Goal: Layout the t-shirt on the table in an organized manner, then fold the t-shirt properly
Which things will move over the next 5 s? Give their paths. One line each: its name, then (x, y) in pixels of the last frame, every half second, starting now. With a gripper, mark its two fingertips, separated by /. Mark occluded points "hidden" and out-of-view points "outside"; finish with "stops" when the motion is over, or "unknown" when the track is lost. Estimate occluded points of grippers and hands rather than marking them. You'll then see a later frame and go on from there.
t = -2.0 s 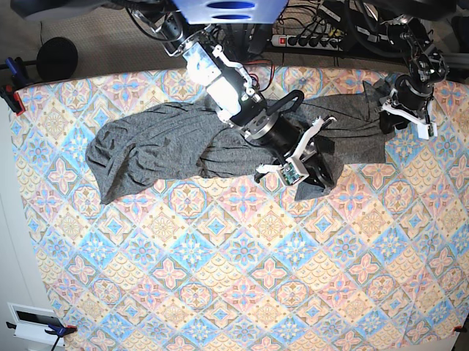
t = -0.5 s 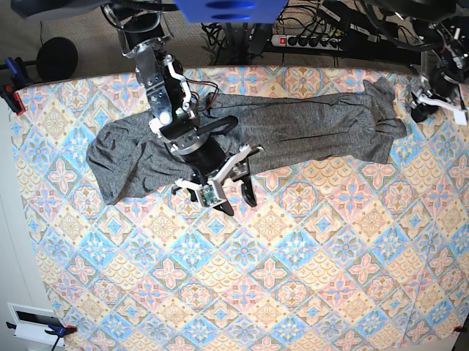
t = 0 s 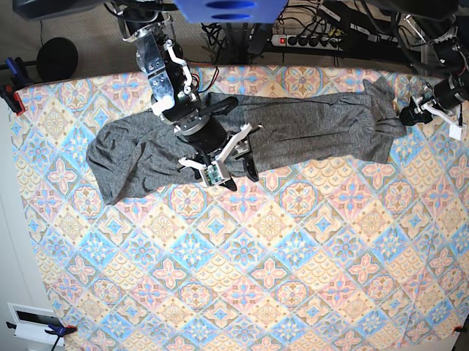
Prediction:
grey t-shirt: (234, 138) (234, 138) (234, 138) (234, 138) (234, 138) (234, 138) (212, 137) (198, 144) (210, 142) (213, 143) (192, 148)
robot's left gripper: (418, 114)/(404, 121) (389, 129)/(372, 129) (359, 138)/(345, 138) (357, 124)/(344, 125) (352, 119)/(338, 118) (343, 121)/(331, 120) (308, 102)/(306, 101) (266, 120)/(264, 119) (315, 119)/(313, 119) (316, 122)/(315, 121) (265, 151)/(263, 149)
robot's right gripper: (254, 174)/(236, 182) (217, 186)/(198, 191) (218, 187)/(200, 192) (200, 193)/(182, 197) (200, 193)/(182, 196) (201, 193)/(182, 196) (151, 200)/(133, 199) (119, 185)/(102, 182) (119, 184)/(102, 181) (119, 179)/(103, 175) (119, 178)/(103, 174)

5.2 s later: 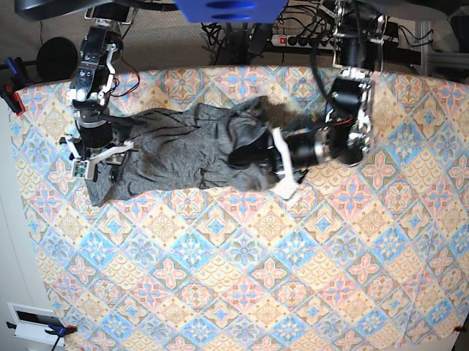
robot's left gripper: (234, 158)/(233, 156) (212, 151)/(208, 146) (189, 159)/(178, 147) (178, 175)/(171, 169) (265, 166)/(265, 166) (276, 146)/(276, 146) (274, 148)/(274, 148) (274, 149)/(274, 149) (274, 149)/(274, 149) (256, 155)/(256, 155) (255, 143)/(255, 143)
robot's right gripper: (117, 177)/(101, 175) (117, 175)/(100, 172) (118, 174)/(101, 171) (118, 174)/(101, 171) (174, 149)/(166, 150) (254, 131)/(254, 131) (276, 132)/(276, 132) (265, 125)/(265, 125) (221, 162)/(221, 162) (192, 181)/(192, 181) (231, 155)/(231, 155)

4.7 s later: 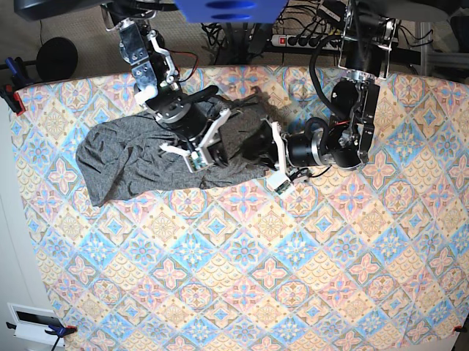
robot's left gripper: (248, 152)/(248, 152) (254, 142)/(254, 142) (253, 144)/(253, 144) (254, 144)/(254, 144) stops
robot's right gripper: (223, 160)/(223, 160) (232, 155)/(232, 155) (254, 136)/(254, 136) (244, 124)/(244, 124) (205, 154)/(205, 154) (169, 161)/(169, 161) (239, 169)/(239, 169) (246, 139)/(246, 139) (243, 143)/(243, 143) (193, 166)/(193, 166) (167, 164)/(167, 164)

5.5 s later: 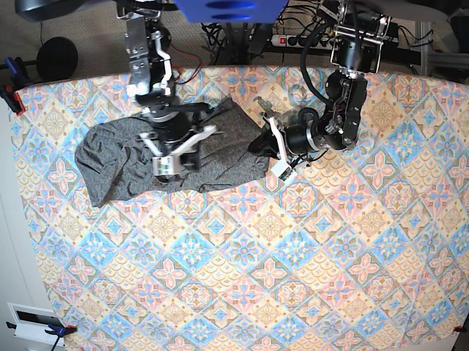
robot's right gripper: (196, 165)/(196, 165) (215, 168)/(215, 168) (197, 170)/(197, 170) (169, 161)/(169, 161) (165, 142)/(165, 142) (88, 177)/(84, 177) (61, 170)/(51, 163) (89, 160)/(78, 156) (96, 161)/(88, 155) (78, 161)/(70, 154) (81, 161)/(73, 154)

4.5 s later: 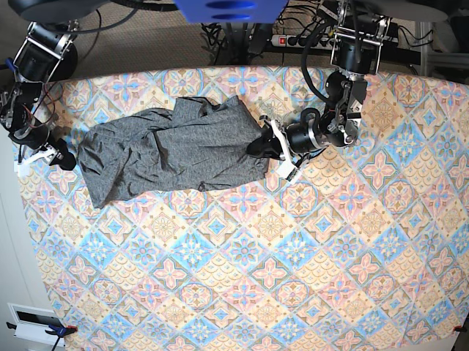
grey t-shirt: (172, 148) (172, 148) (174, 148) (176, 148) (179, 148) (185, 147) (204, 145) (212, 144) (210, 146) stops
robot's right gripper: (77, 161)/(69, 153) (83, 162)/(75, 155) (99, 165)/(92, 158) (119, 163)/(110, 159) (116, 158)/(116, 158) (131, 159)/(130, 159) (168, 146)/(167, 146) (206, 144)/(205, 144) (208, 165)/(207, 166) (230, 155)/(220, 161) (240, 150)/(229, 157)

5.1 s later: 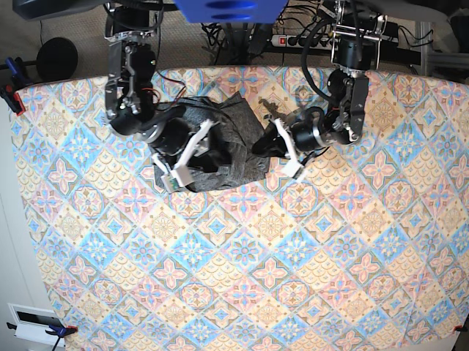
grey t-shirt: (207, 145) (207, 145) (207, 145) (207, 146) (215, 148) (228, 148) (230, 148) (230, 148) (228, 151) (219, 160) (202, 168)
robot's left gripper: (264, 146)/(264, 146) (301, 136)/(296, 132) (282, 107)/(282, 107) (245, 114)/(245, 114) (284, 150)/(284, 150) (289, 179)/(289, 178) (311, 182)/(311, 182) (305, 133)/(304, 133) (287, 141)/(287, 141) (258, 168)/(258, 167) (221, 184)/(221, 184)
robot's right gripper: (229, 156)/(218, 161) (147, 165)/(138, 167) (127, 145)/(127, 145) (144, 147)/(144, 147) (160, 132)/(160, 132) (188, 116)/(188, 116) (186, 120)/(186, 120) (185, 121)/(185, 121) (185, 120)/(185, 120) (190, 122)/(190, 122) (197, 121)/(197, 121)

